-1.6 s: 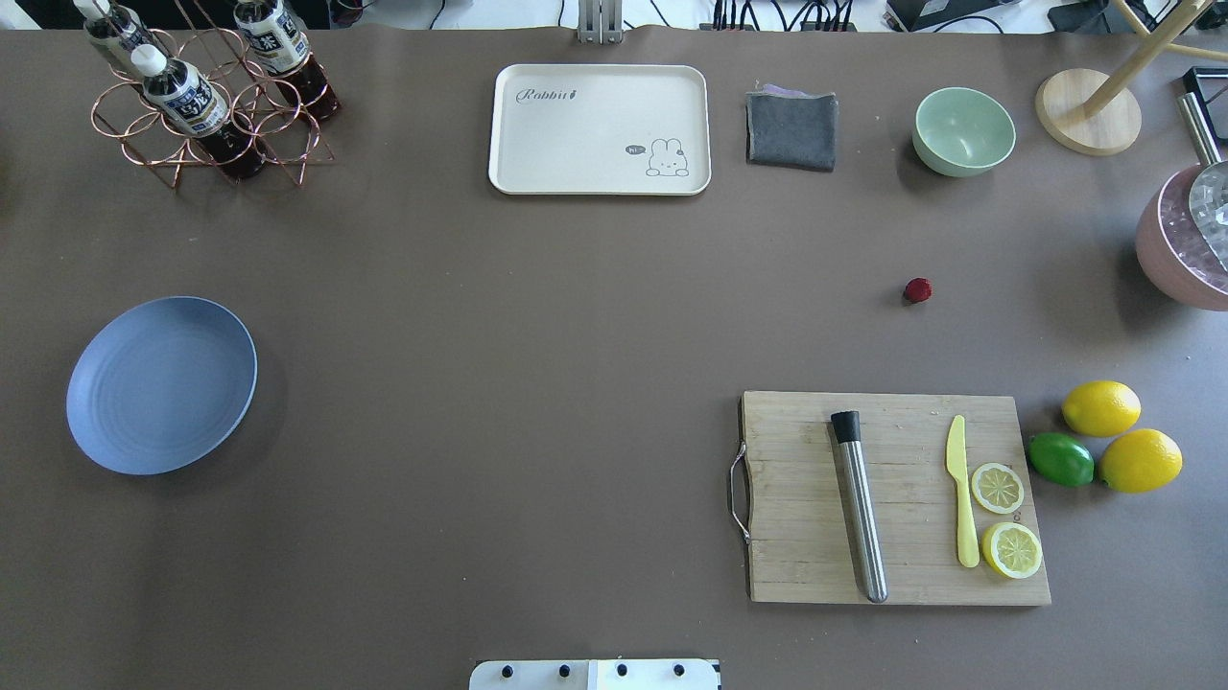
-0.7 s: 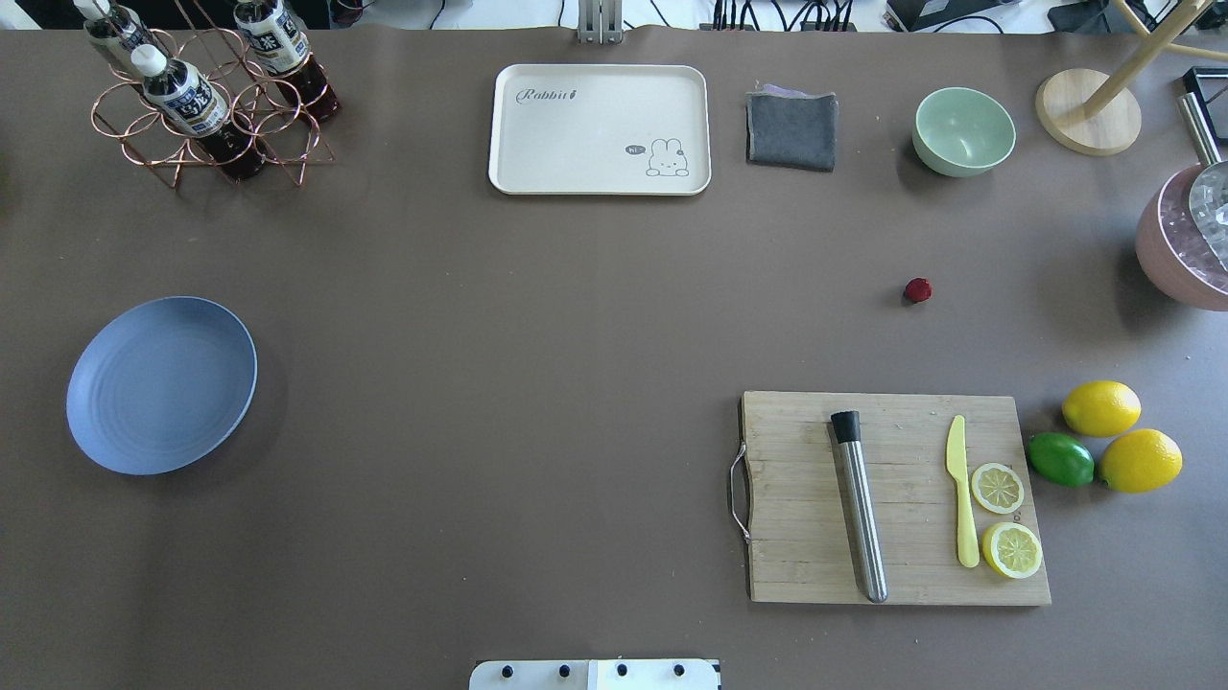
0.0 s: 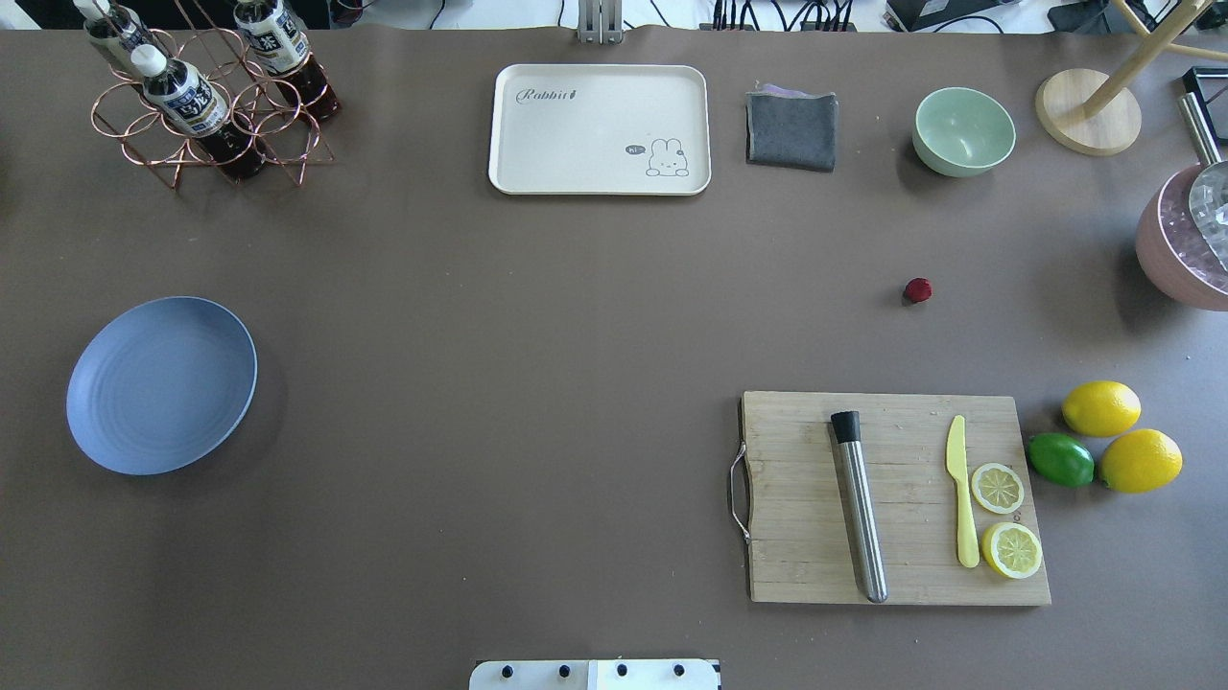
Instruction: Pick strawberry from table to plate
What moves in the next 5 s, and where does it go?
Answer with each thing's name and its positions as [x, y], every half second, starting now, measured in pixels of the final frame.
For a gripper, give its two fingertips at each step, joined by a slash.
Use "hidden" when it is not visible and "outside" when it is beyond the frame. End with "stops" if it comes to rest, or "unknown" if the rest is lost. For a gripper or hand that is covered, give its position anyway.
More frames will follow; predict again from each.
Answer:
blue plate: [161, 385] [161, 385] [161, 385] [161, 385] [161, 385] [161, 385] [165, 383] [181, 371] [213, 299] [400, 219] [540, 276]
robot's left gripper: outside outside outside outside [36, 316]/[87, 323] [57, 349]/[105, 359] [77, 363]/[116, 373] [110, 358]/[112, 358] [166, 247]/[167, 247] [318, 212]/[320, 211] [461, 270]/[463, 270]
robot's right gripper: outside outside outside [1207, 251]/outside [1183, 267]/outside stops

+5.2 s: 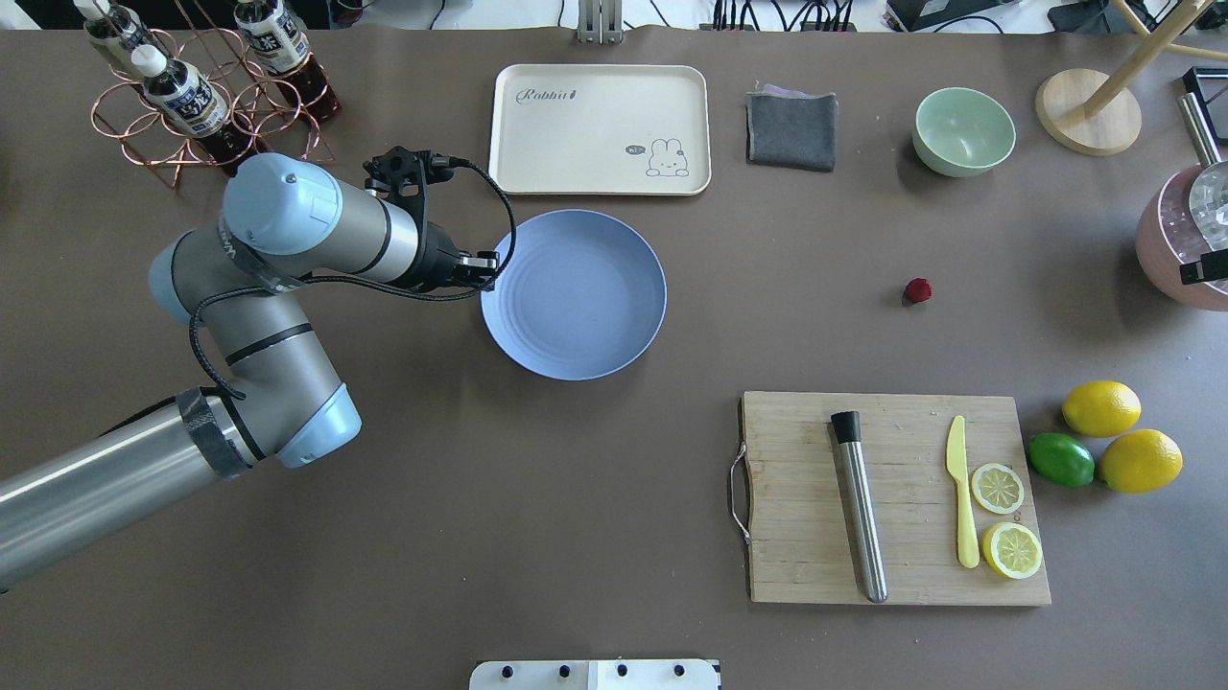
blue plate: [574, 293] [602, 319] [607, 326] stops
robot's left gripper: [489, 284]/[491, 284] [519, 306]/[521, 306] [502, 296]/[522, 297] [331, 236]/[391, 237] [133, 193]/[192, 198] outside/[27, 211] outside/[5, 219] stops
robot's right gripper: [1183, 275]/outside [1183, 276]/outside [1177, 276]/outside [1105, 260]/[1175, 259] [984, 251]/[1054, 254] [909, 272]/[978, 273] [891, 286]/[958, 283] [894, 291]/[950, 288] [889, 288]/[935, 285] [885, 284]/[927, 282] [895, 279]/[917, 278]

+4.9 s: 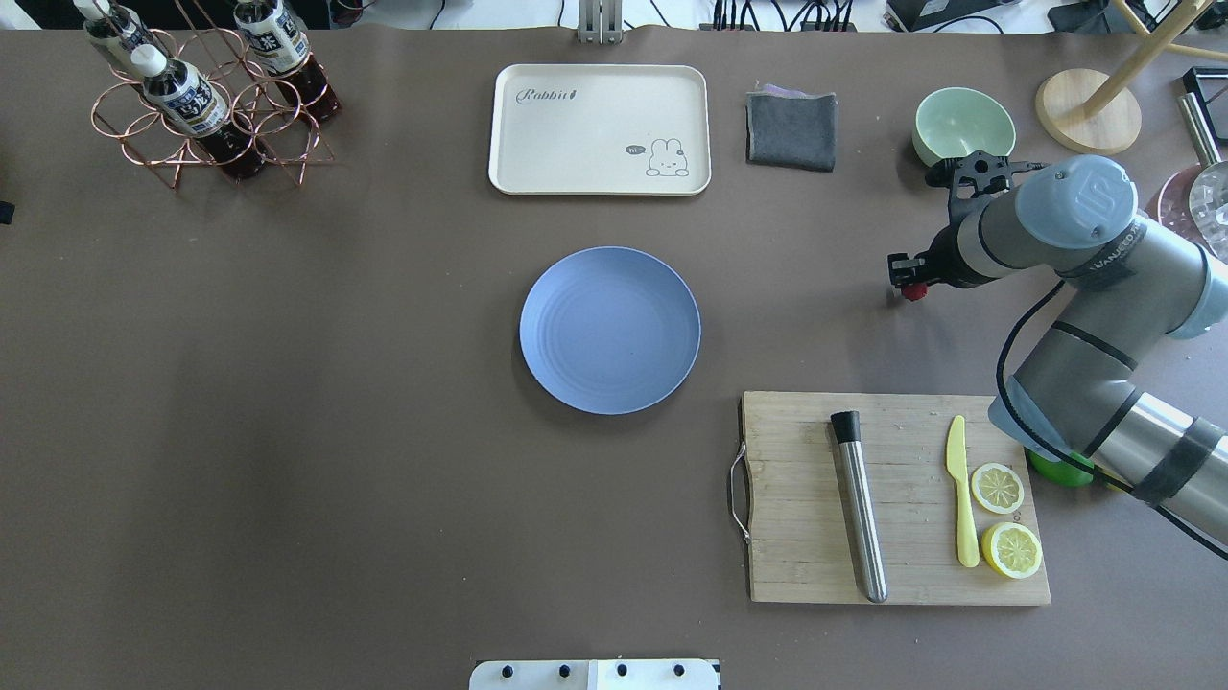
red strawberry: [913, 288] [836, 298] [758, 308] [681, 318] hidden hidden hidden hidden [610, 333] stops
robot's left gripper: outside/[7, 217] outside/[7, 217] outside outside outside outside outside outside outside stops
robot's right gripper: [895, 280]/[917, 279] [852, 257]/[875, 258] [732, 264]/[756, 270] [671, 302]/[695, 308] [624, 323]/[648, 329] [605, 325]/[628, 331] [596, 323]/[623, 329] [575, 305]/[641, 319] [667, 229]/[739, 240] [919, 187]/[995, 181] [1207, 231]/outside

